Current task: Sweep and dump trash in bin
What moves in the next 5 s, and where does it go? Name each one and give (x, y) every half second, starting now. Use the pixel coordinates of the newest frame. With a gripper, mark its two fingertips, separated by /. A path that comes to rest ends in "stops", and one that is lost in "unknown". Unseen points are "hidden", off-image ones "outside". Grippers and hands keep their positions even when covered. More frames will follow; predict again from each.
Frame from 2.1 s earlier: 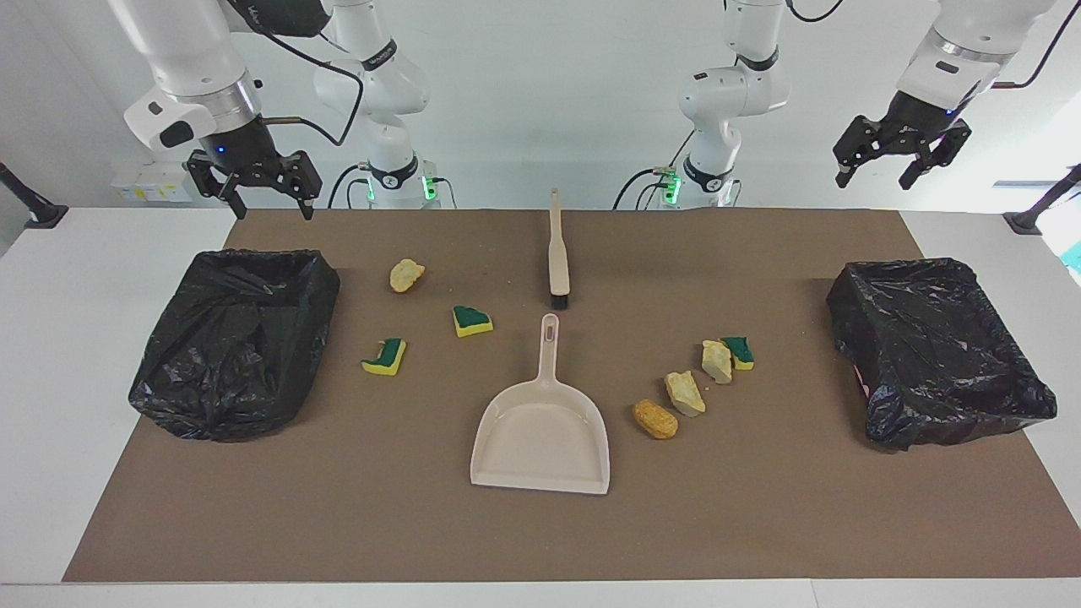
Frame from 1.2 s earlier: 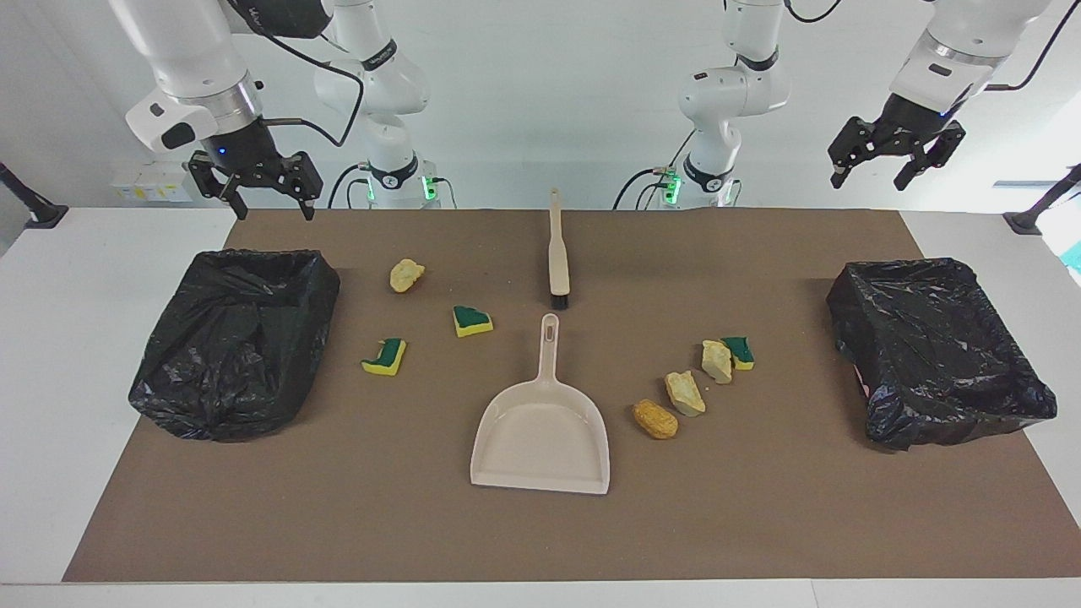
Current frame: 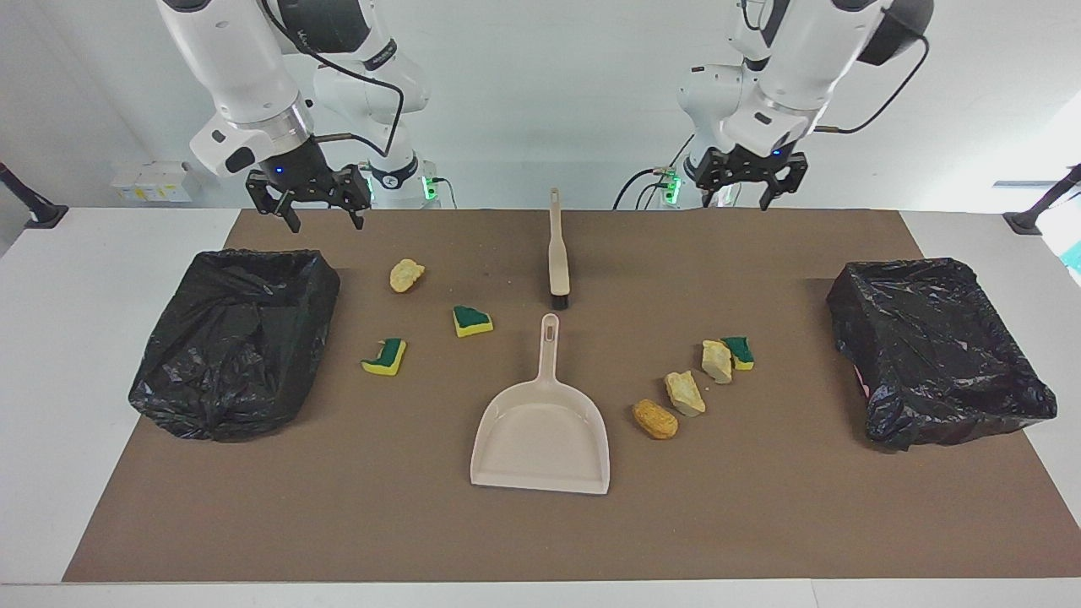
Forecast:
beige dustpan: (542, 429) (542, 429) (542, 429) (542, 429) (542, 429) (542, 429) (539, 430) (529, 429) (529, 420) (541, 403) (537, 389)
beige hand brush with black bristles: (557, 253) (557, 253) (557, 253) (557, 253) hidden hidden (596, 245) (664, 250) (747, 276) (764, 305) (719, 330)
green and yellow sponge piece: (738, 353) (738, 353) (738, 353) (738, 353) (738, 353) (738, 353) (738, 353) (738, 353) (738, 353) (731, 354) (698, 358)
pale yellow food chunk: (716, 360) (716, 360) (716, 360) (716, 360) (716, 360) (716, 360) (716, 360) (716, 360) (716, 360) (711, 361) (682, 368)
robot's left gripper: (713, 204)/(767, 206) (610, 203)/(658, 203) (550, 214)/(592, 214) (536, 226)/(575, 225) (533, 229)/(569, 228) (551, 226)/(561, 225) (573, 213)/(584, 211) (640, 211)/(651, 209) (733, 247)/(743, 243) (741, 280)/(751, 276) (696, 302)/(707, 300)
robot's right gripper: (298, 227)/(357, 224) (347, 272)/(403, 269) (423, 317)/(476, 318) (480, 347)/(532, 348) (518, 366)/(567, 365) (527, 363)/(562, 363) (537, 355)/(553, 355) (515, 357)/(532, 356) (486, 348)/(502, 342) (478, 348)/(490, 337) (461, 351)/(469, 338)

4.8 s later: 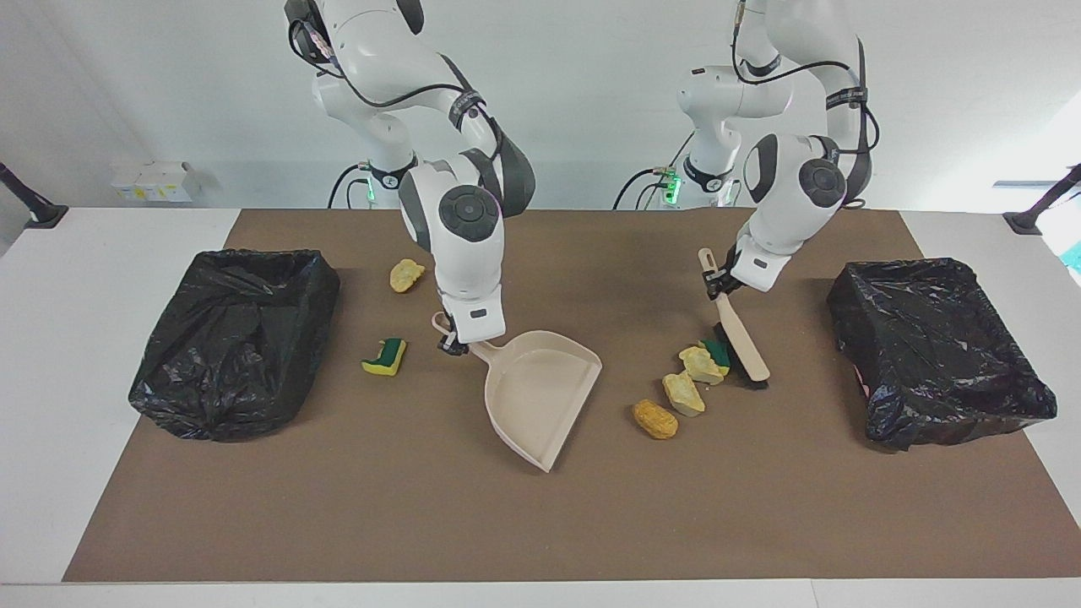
beige dustpan: (535, 390) (540, 385) (544, 385) (546, 385) (546, 385) (558, 385) stops
beige hand brush with black bristles: (736, 328) (680, 336) (701, 352) (718, 365) (665, 363) (592, 346) (610, 343) (663, 392) (661, 419) (627, 388) (633, 353)
green and yellow sponge piece: (716, 355) (658, 366) (664, 369) (669, 370) (635, 368) (575, 359) stops
pale yellow food chunk: (701, 365) (639, 375) (636, 375) (635, 375) (611, 385) (549, 379) stops
pale yellow food chunk: (682, 393) (646, 402) (644, 402) (644, 402) (629, 407) (563, 404) (561, 408) (562, 410) (561, 408) (554, 406) (549, 407)
orange-brown oval nugget: (655, 419) (652, 431) (652, 431) (652, 431) (644, 436) (634, 442) (633, 443) (633, 443) (628, 443) (590, 423) (576, 418)
robot's left gripper: (712, 297)/(723, 295) (661, 304)/(672, 303) (687, 302)/(700, 303) (702, 327)/(715, 328) (649, 328)/(661, 328) (585, 309)/(597, 311) (613, 296)/(626, 298) (674, 341)/(688, 345) (677, 383)/(690, 388) (642, 348)/(654, 354) (634, 309)/(647, 313)
robot's right gripper: (463, 350)/(472, 337) (467, 357)/(474, 344) (473, 360)/(480, 347) (473, 360)/(479, 346) (474, 361)/(480, 348) (485, 359)/(492, 346) stops

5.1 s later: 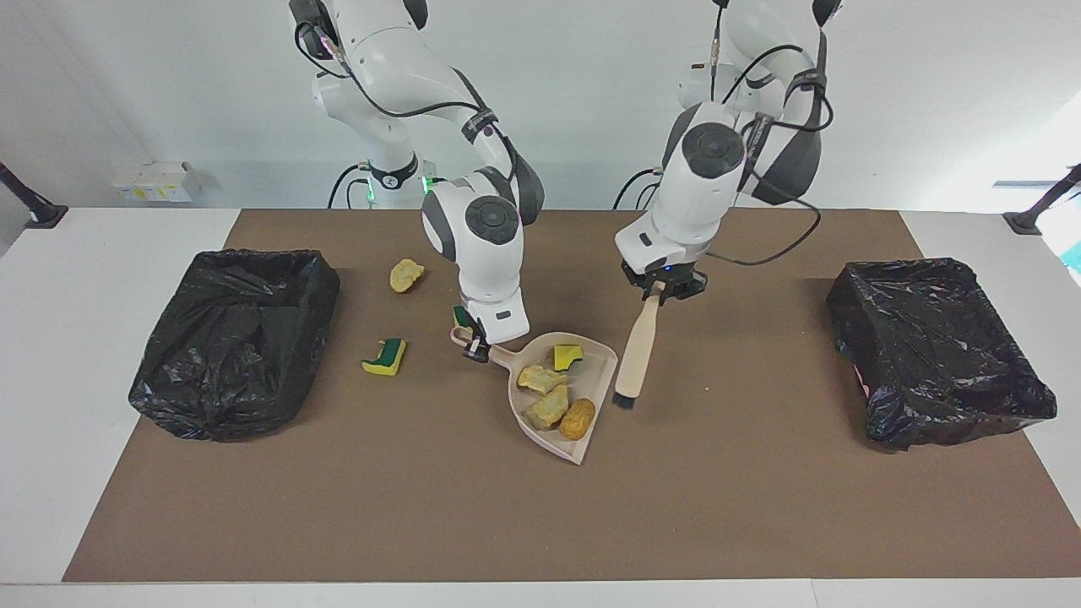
beige dustpan: (554, 387) (531, 391) (472, 387) (385, 377) (298, 351) (224, 312) (206, 301) (186, 300) (171, 279) (167, 266) (252, 293)
beige hand brush with black bristles: (638, 345) (666, 280) (623, 269) (596, 275) (589, 279) (581, 275) stops
green and yellow sponge piece: (568, 356) (543, 358) (488, 351) (403, 341) (317, 316) (244, 279) (231, 272) (230, 279) (258, 288) stops
pale yellow food chunk: (542, 378) (517, 383) (459, 380) (373, 372) (285, 346) (211, 309) (196, 298) (198, 303) (232, 308) (221, 319) hidden
pale yellow food chunk: (547, 407) (525, 412) (471, 410) (385, 402) (296, 373) (223, 333) (213, 325) (216, 335) (231, 340) stops
orange-brown oval nugget: (576, 419) (556, 423) (505, 417) (419, 406) (330, 377) (259, 338) (253, 329) (270, 336) stops
robot's left gripper: (651, 293)/(665, 297) (651, 240)/(664, 240) (604, 232)/(616, 232) (584, 241)/(596, 241) (578, 250)/(589, 249) (571, 253)/(611, 249) (641, 274)/(685, 271) (736, 273)/(783, 277) (789, 243)/(842, 246) (825, 204)/(883, 207) (827, 193)/(885, 196)
robot's right gripper: (482, 360)/(489, 347) (459, 366)/(466, 353) (388, 370)/(395, 354) (298, 365)/(306, 349) (202, 341)/(212, 325) (116, 293)/(125, 278) (113, 283)/(122, 268) (86, 270)/(94, 255) (74, 230)/(84, 214) (64, 216)/(77, 201) (149, 245)/(162, 232)

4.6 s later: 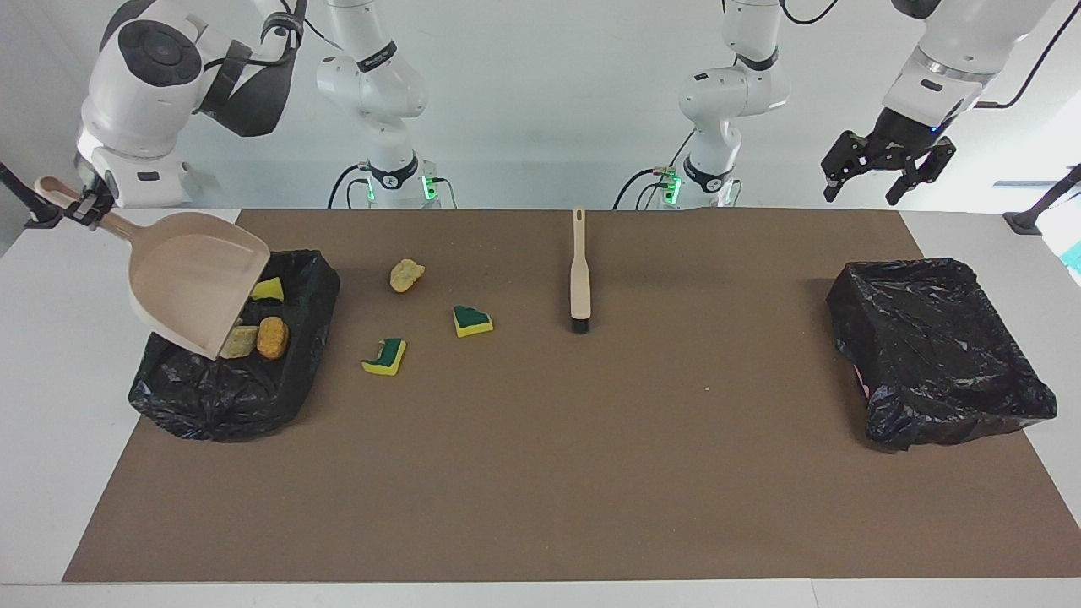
beige dustpan: (187, 274) (274, 300) (348, 324) (415, 342) (488, 382) (558, 433) (566, 437) stops
robot's right gripper: (86, 224)/(98, 210) (173, 249)/(187, 236) (279, 263)/(295, 253) (373, 262)/(391, 257) (494, 307)/(511, 306) (558, 357)/(574, 358) (560, 362)/(582, 363) (529, 307)/(579, 310) (546, 253)/(591, 253) (552, 240)/(593, 242) (553, 238)/(587, 241)

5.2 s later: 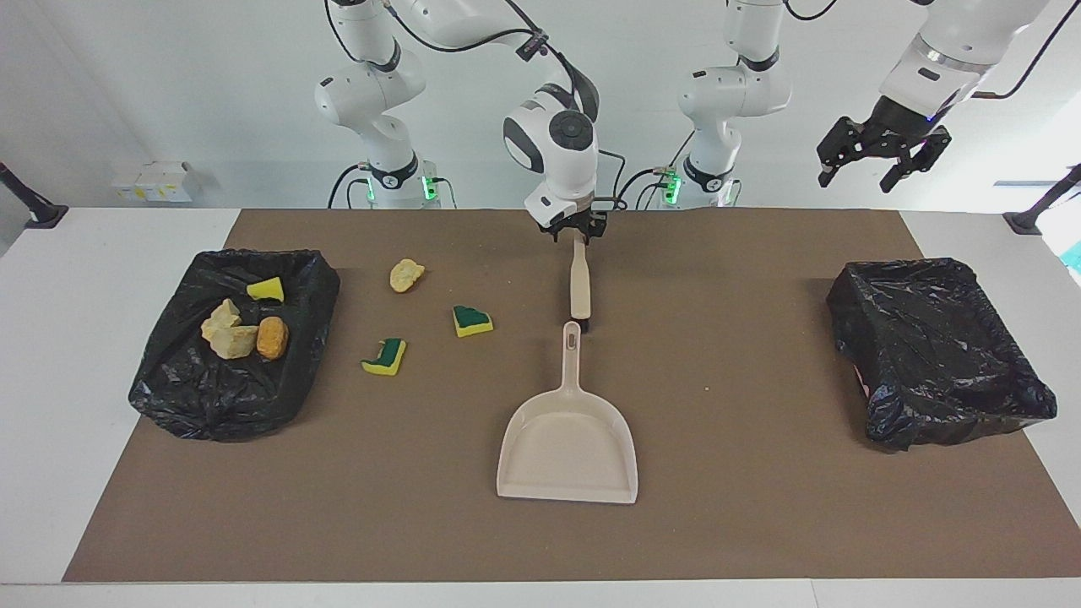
beige dustpan: (568, 437) (568, 437) (568, 437) (568, 437) (568, 437) (568, 437) (568, 437) (568, 437) (573, 433) (585, 417) (655, 366)
beige hand brush with black bristles: (579, 275) (568, 272) (566, 267) (519, 262) (444, 263) (404, 252) (399, 245) (416, 264) (447, 284) (447, 293) (385, 313)
green and yellow sponge piece: (471, 321) (471, 321) (471, 321) (471, 321) (471, 321) (471, 321) (471, 321) (471, 321) (488, 327) (498, 331) (498, 331)
small yellow food chunk: (405, 275) (405, 275) (405, 275) (405, 275) (405, 275) (405, 275) (405, 275) (425, 292) (459, 314) (473, 319) (473, 319)
robot's left gripper: (826, 183)/(883, 187) (826, 183)/(883, 187) (826, 183)/(883, 187) (793, 183)/(852, 189) (684, 268)/(738, 269) (587, 338)/(637, 338) (554, 351)/(602, 353) (552, 354)/(593, 355) (573, 350)/(589, 350) (619, 329)/(635, 335) (728, 305)/(741, 318)
robot's right gripper: (557, 239)/(587, 242) (567, 240)/(580, 241) (570, 234)/(582, 235) (530, 215)/(543, 217) (462, 224)/(473, 229) (430, 205)/(440, 212) (422, 201)/(432, 207) (438, 224)/(448, 229) (467, 246)/(478, 249) (457, 244)/(470, 246) (383, 265)/(397, 268)

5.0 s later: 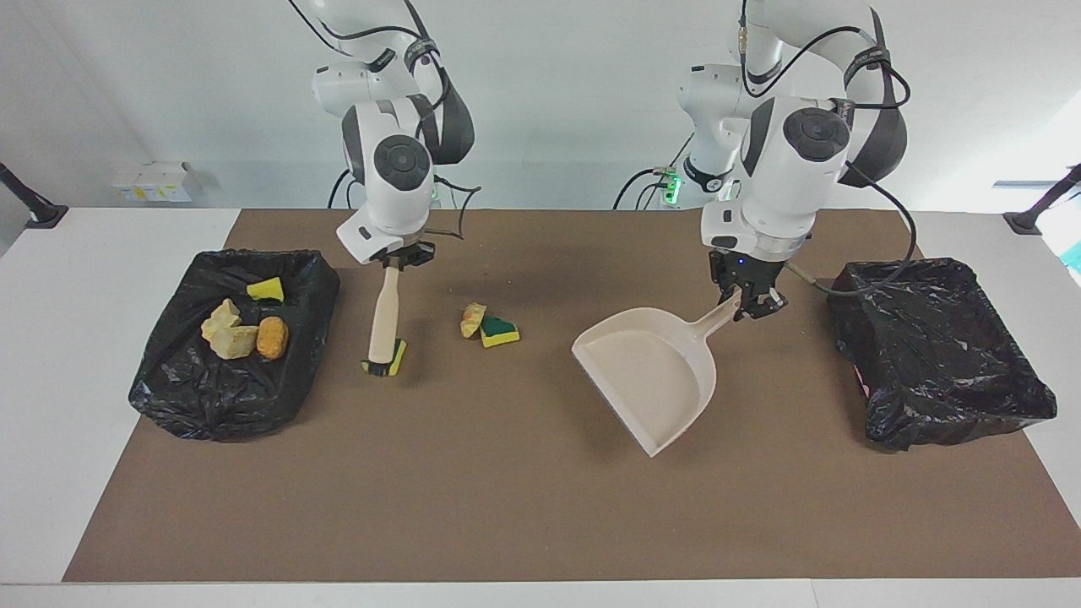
beige dustpan: (655, 367) (655, 326) (649, 314) (645, 313) stops
beige hand brush with black bristles: (385, 312) (358, 323) (385, 325) (431, 321) (481, 314) (547, 306) (574, 292) (519, 278) (481, 272) (514, 268) (566, 266)
green and yellow sponge piece: (385, 356) (385, 356) (413, 351) (452, 343) (505, 328) (576, 315) (626, 311) stops
green and yellow sponge piece: (498, 331) (498, 331) (498, 331) (505, 325) (533, 307) (563, 293) (571, 286) (573, 277) (574, 275) (575, 275) (600, 277)
small yellow food chunk: (473, 319) (473, 319) (473, 319) (476, 317) (503, 303) (511, 298) (512, 297) (512, 297) (513, 297) (531, 297) (580, 297)
robot's left gripper: (726, 306)/(739, 318) (733, 283)/(741, 296) (720, 281)/(727, 293) (716, 279)/(722, 291) stops
robot's right gripper: (385, 265)/(399, 267) (341, 283)/(354, 284) (374, 280)/(386, 280) (432, 277)/(445, 277) (479, 276)/(491, 276) (545, 269)/(557, 269) (587, 252)/(599, 252) (528, 233)/(540, 235) (490, 229)/(501, 232) (517, 233)/(528, 235) (572, 228)/(583, 229)

